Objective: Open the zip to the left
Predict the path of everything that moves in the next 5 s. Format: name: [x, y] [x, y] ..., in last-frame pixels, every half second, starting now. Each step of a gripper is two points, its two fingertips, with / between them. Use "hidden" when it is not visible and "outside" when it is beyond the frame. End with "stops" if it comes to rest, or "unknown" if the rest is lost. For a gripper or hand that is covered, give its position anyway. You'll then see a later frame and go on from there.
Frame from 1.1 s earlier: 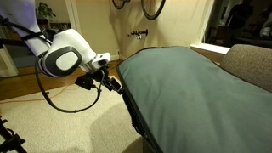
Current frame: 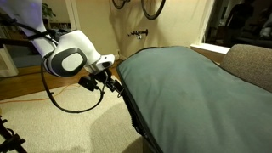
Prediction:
black ring zipper pull: [120, 95] [120, 95] [121, 96] [119, 92] [117, 89] [116, 87] [115, 85] [115, 84] [114, 82] [113, 79] [113, 77]
gripper: [123, 94]/[114, 90] [124, 96]/[119, 94] [122, 96]/[121, 96] [120, 92]/[119, 92] [118, 89]/[118, 88] [117, 86]/[117, 86] [117, 85]/[116, 84] [116, 84]/[116, 84] [115, 81]/[115, 81] [114, 78]/[113, 78] [112, 76]/[110, 76]

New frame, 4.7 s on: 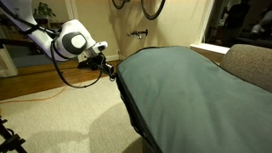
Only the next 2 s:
gripper: [114, 77]/[113, 77] [108, 71]/[104, 71] [110, 68]/[102, 69] [114, 71]/[105, 72] [124, 76]/[116, 78]

